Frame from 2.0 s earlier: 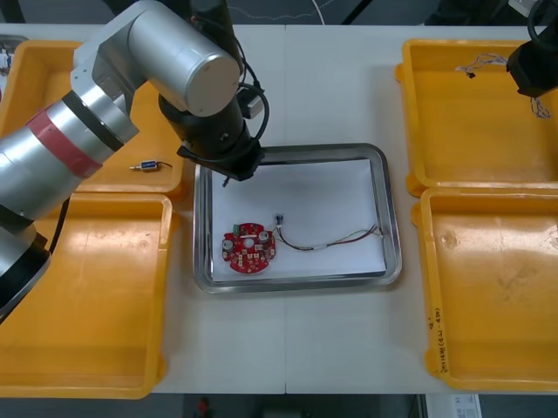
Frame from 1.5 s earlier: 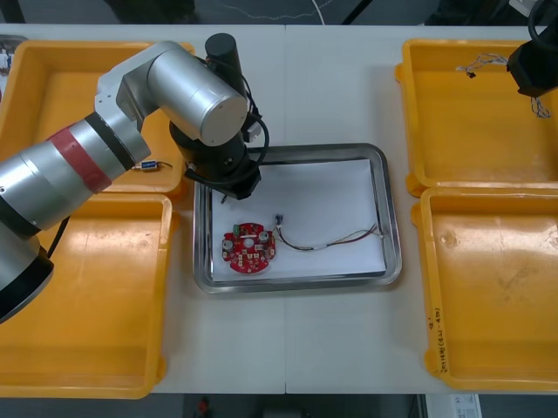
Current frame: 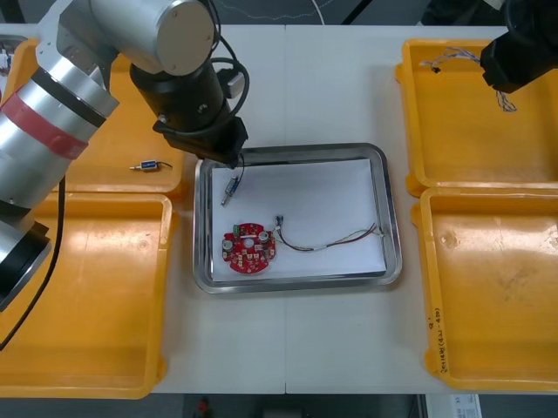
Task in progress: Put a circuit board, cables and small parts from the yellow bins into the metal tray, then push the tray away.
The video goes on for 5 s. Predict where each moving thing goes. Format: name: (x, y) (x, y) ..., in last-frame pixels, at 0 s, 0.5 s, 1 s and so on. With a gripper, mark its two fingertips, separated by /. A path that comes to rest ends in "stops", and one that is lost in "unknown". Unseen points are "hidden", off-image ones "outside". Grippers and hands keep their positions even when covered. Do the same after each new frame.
thin grey cable bundle: (473, 72) (391, 89) (323, 161) (315, 183) (315, 191) stops
robot's left gripper: (235, 168)/(209, 160) (215, 153)/(195, 137) (189, 145)/(173, 126) (178, 148)/(162, 132) (167, 164)/(153, 149) (166, 167)/(151, 155) (168, 163)/(153, 150) (163, 174)/(148, 162) (152, 173)/(148, 169) (152, 168)/(152, 168) (157, 154)/(157, 154)
robot's right gripper: (489, 82)/(489, 82) (405, 96)/(406, 95) (339, 156)/(339, 156) (322, 179)/(322, 178) (325, 199)/(325, 193) (335, 205)/(335, 180) (342, 197)/(340, 169) (367, 171)/(372, 139) (423, 174)/(446, 149) (502, 206)/(535, 196) (525, 228)/outside

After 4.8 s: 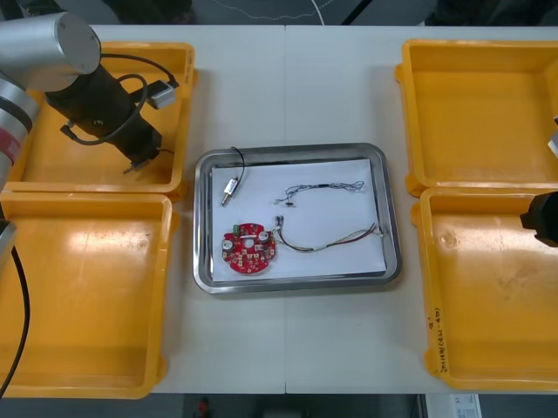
robot's left gripper: (157, 158)/(157, 158) (156, 148)/(155, 148) (155, 148)/(154, 148) (154, 154)/(154, 153) (154, 158)/(154, 157) (160, 163)/(149, 152) (166, 158)/(152, 142) (156, 163)/(142, 148) (154, 173)/(140, 157) (156, 174)/(142, 158) (151, 173)/(144, 165)
robot's right gripper: (524, 222)/outside (536, 226)/outside (551, 224)/outside (552, 228)/outside (554, 229)/outside (552, 231)/outside stops

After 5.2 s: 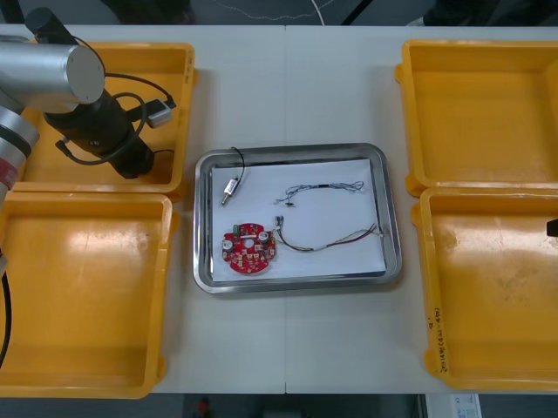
small blue motor with black wire: (146, 163) (144, 159) (142, 142) (148, 138) (190, 145) (226, 153) (241, 167) (255, 181) (259, 187) stops
robot's left gripper: (149, 172)/(145, 167) (147, 168)/(143, 163) (145, 152)/(140, 146) (150, 150)/(144, 145) (182, 151)/(176, 146) (230, 166)/(223, 161) (267, 186)/(260, 182) (263, 192)/(256, 188) (263, 198)/(253, 193) (269, 200)/(248, 188) (262, 177)/(238, 167)

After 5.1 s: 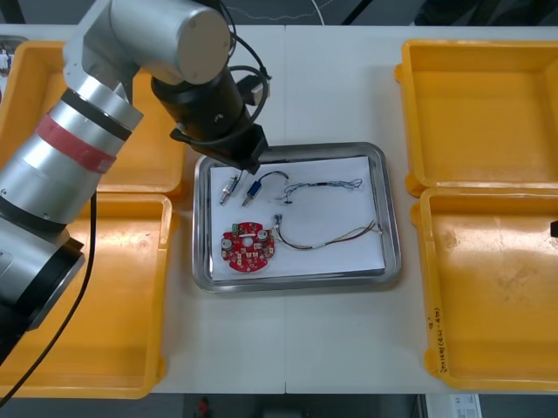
small silver motor with black wire: (232, 180) (232, 180) (232, 180) (232, 180) (232, 180) (232, 180) (232, 180) (232, 180) (233, 178) (235, 164) (236, 136)
small blue motor with black wire: (258, 186) (258, 186) (258, 186) (258, 186) (258, 186) (258, 186) (258, 186) (258, 186) (259, 184) (261, 169) (262, 141)
thin grey cable bundle: (318, 187) (318, 187) (318, 187) (318, 187) (318, 187) (318, 187) (318, 187) (318, 187) (318, 184) (319, 169) (318, 142)
metal tray with white liner: (296, 217) (296, 217) (296, 217) (296, 217) (296, 217) (296, 217) (296, 217) (296, 217) (296, 214) (298, 197) (296, 166)
red circuit board: (248, 246) (248, 246) (248, 246) (248, 246) (248, 246) (248, 246) (248, 246) (248, 246) (249, 244) (251, 227) (252, 195)
red, black and white cable: (323, 238) (323, 238) (323, 238) (323, 238) (323, 238) (323, 238) (323, 238) (323, 238) (324, 234) (326, 216) (324, 185)
robot's left gripper: (255, 172)/(230, 162) (201, 145)/(174, 136) (129, 163)/(101, 156) (63, 190)/(32, 187) (37, 215)/(4, 212) (37, 220)/(4, 218) stops
robot's right gripper: (551, 232)/outside (509, 240)/(540, 233) (411, 271)/(433, 249) (351, 288)/(360, 255) (303, 307)/(304, 275) (295, 304)/(295, 273) (296, 305)/(294, 275) (294, 302)/(292, 274) (294, 287)/(294, 278) (297, 264)/(296, 257) (300, 228)/(300, 221)

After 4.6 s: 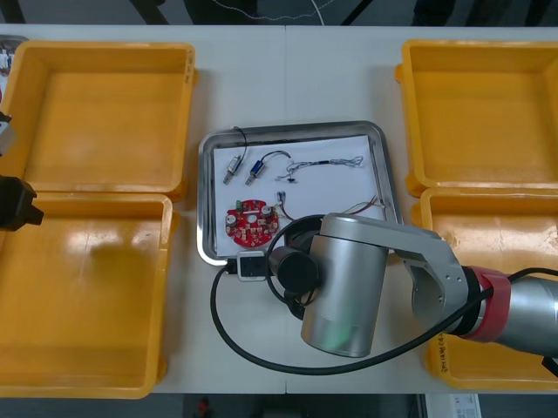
small silver motor with black wire: (235, 161) (236, 130) (237, 98) (244, 80) (249, 64) (247, 60) (246, 56) stops
small blue motor with black wire: (262, 165) (262, 135) (262, 104) (267, 86) (272, 71) (270, 67) (268, 62) stops
thin grey cable bundle: (319, 165) (317, 136) (316, 106) (320, 90) (324, 77) (322, 72) (320, 68) stops
metal tray with white liner: (298, 193) (296, 159) (294, 125) (297, 107) (299, 92) (297, 88) (296, 84) stops
red circuit board: (252, 223) (252, 189) (251, 154) (254, 132) (257, 114) (255, 110) (254, 107) stops
red, black and white cable: (326, 212) (323, 178) (320, 145) (324, 129) (327, 115) (325, 110) (323, 106) stops
robot's right gripper: (298, 258)/(298, 251) (301, 220)/(300, 213) (293, 184)/(293, 178) (298, 159)/(299, 153) (294, 147)/(294, 141) (288, 137)/(289, 131) (288, 141)/(290, 116) (283, 148)/(288, 121) (319, 180)/(330, 151) (393, 176)/(415, 148) (506, 198)/(539, 184)

